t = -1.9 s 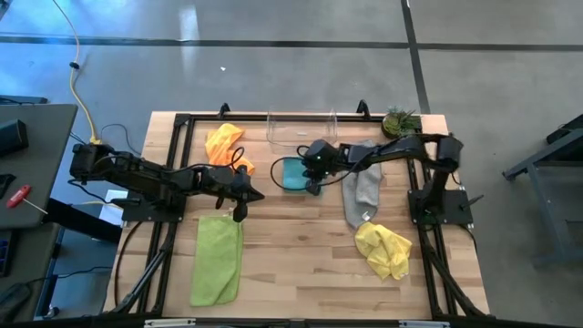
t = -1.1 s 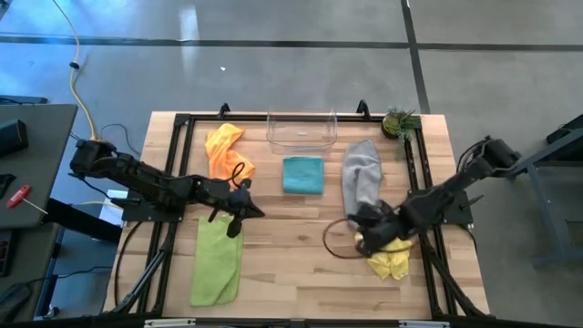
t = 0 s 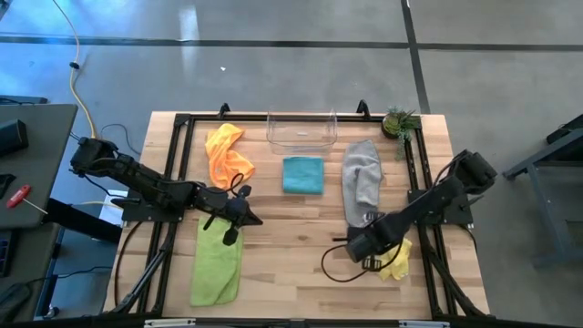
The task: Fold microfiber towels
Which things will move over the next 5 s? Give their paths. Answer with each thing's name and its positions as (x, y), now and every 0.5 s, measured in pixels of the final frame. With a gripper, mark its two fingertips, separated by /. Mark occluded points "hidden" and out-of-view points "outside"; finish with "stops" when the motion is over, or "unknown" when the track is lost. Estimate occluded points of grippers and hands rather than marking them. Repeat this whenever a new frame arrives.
yellow microfiber towel: (383, 251) (320, 251) (298, 241) (297, 241) (297, 241) (297, 241) (288, 239) (283, 242) (281, 243) (282, 241) (286, 233)
robot's left gripper: (262, 224)/(262, 224) (262, 225)/(262, 225) (259, 230)/(259, 230) (259, 243)/(259, 245) (269, 251)/(268, 257) (274, 258)/(272, 264) (275, 261)/(273, 267) (278, 253)/(275, 264) (278, 260)/(278, 260) (285, 226)/(285, 226) (284, 196)/(284, 196)
robot's right gripper: (367, 246)/(367, 244) (316, 237)/(316, 237) (299, 226)/(300, 217) (315, 268)/(314, 255) (313, 279)/(312, 267) (308, 266)/(308, 265) (289, 263)/(289, 262) (282, 261)/(282, 261) (280, 264)/(280, 262) (302, 262)/(307, 250) (295, 256)/(301, 244)

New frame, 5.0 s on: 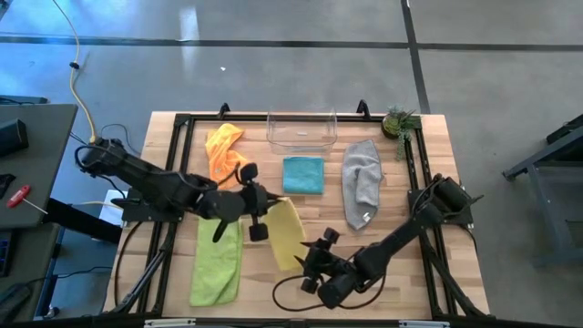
yellow microfiber towel: (286, 233) (283, 226) (280, 219) (277, 214) (275, 216) (273, 219) (274, 220) (291, 202) (297, 204) (292, 237) (294, 255)
robot's left gripper: (284, 196)/(284, 196) (279, 179)/(279, 179) (273, 196)/(273, 196) (270, 206)/(270, 206) (267, 206)/(267, 206) (265, 209)/(265, 209) (252, 208)/(252, 208) (251, 185)/(251, 185) (257, 208)/(257, 208) (250, 266)/(250, 266) (248, 287)/(247, 291)
robot's right gripper: (295, 256)/(301, 244) (298, 258)/(303, 246) (298, 257)/(298, 254) (291, 249)/(295, 237) (281, 238)/(285, 225) (281, 235)/(282, 232) (308, 240)/(308, 239) (339, 198)/(339, 197) (344, 209)/(345, 208) (337, 268)/(337, 268) (339, 286)/(340, 280)

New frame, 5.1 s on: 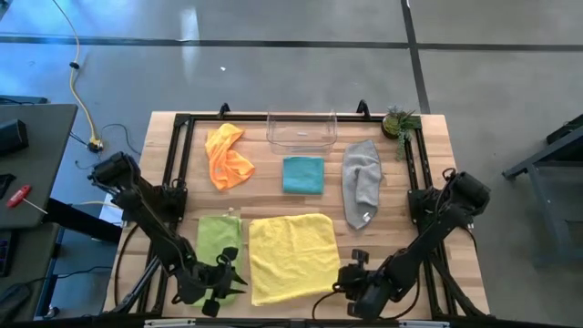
robot's left gripper: (247, 286)/(245, 292) (258, 250)/(257, 251) (259, 236)/(259, 236) (260, 223)/(260, 223) (258, 231)/(258, 231) (260, 228)/(260, 228) (260, 218)/(260, 218) (248, 264)/(248, 264) (250, 290)/(247, 296) (258, 288)/(254, 294) (258, 287)/(258, 288)
robot's right gripper: (340, 289)/(340, 279) (322, 239)/(322, 238) (324, 226)/(324, 226) (330, 229)/(330, 229) (323, 225)/(323, 225) (328, 216)/(328, 216) (329, 217)/(329, 217) (330, 247)/(330, 247) (339, 286)/(339, 278) stops

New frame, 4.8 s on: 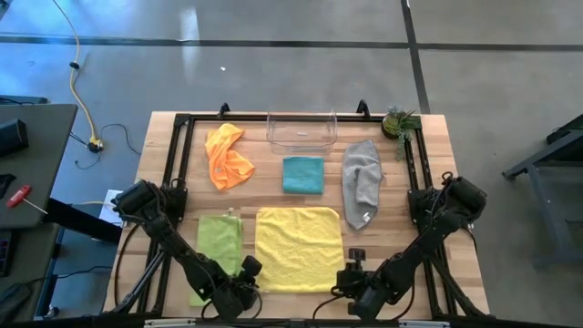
robot's left gripper: (259, 286)/(256, 291) (258, 290)/(258, 290) (262, 287)/(262, 287) (264, 278)/(264, 278) (263, 278)/(263, 278) (260, 278)/(260, 278) (253, 282)/(253, 282) (251, 278)/(251, 278) (252, 277)/(252, 277) (253, 267)/(253, 267) (257, 249)/(257, 249)
robot's right gripper: (339, 285)/(339, 275) (341, 287)/(341, 277) (345, 295)/(345, 284) (346, 298)/(345, 285) (348, 293)/(346, 288) (346, 288)/(346, 287) (341, 294)/(341, 293) (333, 310)/(332, 299) (332, 308)/(331, 300) (336, 303)/(336, 302) (339, 267)/(340, 267)

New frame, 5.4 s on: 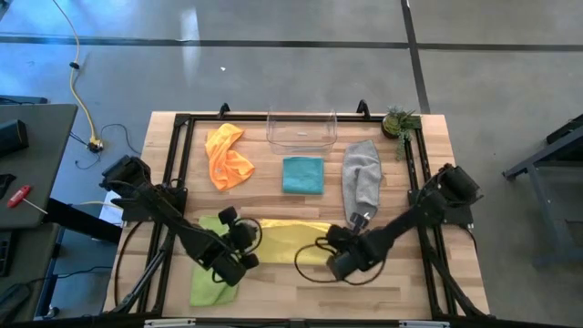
robot's left gripper: (257, 228)/(257, 228) (256, 224)/(258, 228) (253, 243)/(253, 247) (259, 255)/(259, 255) (263, 272)/(263, 272) (260, 263)/(260, 263) (253, 245)/(253, 245) (261, 247)/(261, 247) (263, 237)/(263, 237) (269, 266)/(269, 266) (257, 260)/(257, 260)
robot's right gripper: (336, 237)/(336, 236) (334, 234)/(338, 227) (332, 253)/(332, 251) (335, 246)/(335, 246) (336, 229)/(336, 228) (335, 229)/(335, 229) (334, 248)/(334, 248) (341, 231)/(341, 231) (332, 231)/(332, 231) (328, 220)/(328, 220) (316, 214)/(316, 214)

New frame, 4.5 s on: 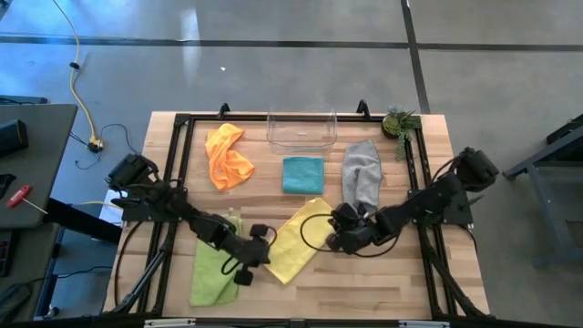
yellow microfiber towel: (300, 241) (296, 244) (293, 247) (295, 245) (301, 236) (301, 236) (303, 239) (311, 245) stops
robot's left gripper: (269, 266)/(269, 266) (257, 260)/(257, 260) (256, 258)/(256, 258) (259, 268)/(259, 268) (260, 281)/(260, 281) (260, 267)/(260, 267) (268, 254)/(268, 254) (287, 225)/(288, 227) (296, 210)/(298, 220) (298, 201)/(300, 207) (299, 203)/(299, 203)
robot's right gripper: (328, 220)/(328, 220) (316, 214)/(316, 214) (302, 217)/(302, 217) (323, 228)/(323, 228) (325, 209)/(325, 209) (306, 237)/(306, 237) (317, 261)/(317, 261) (323, 256)/(323, 256) (322, 253)/(322, 253) stops

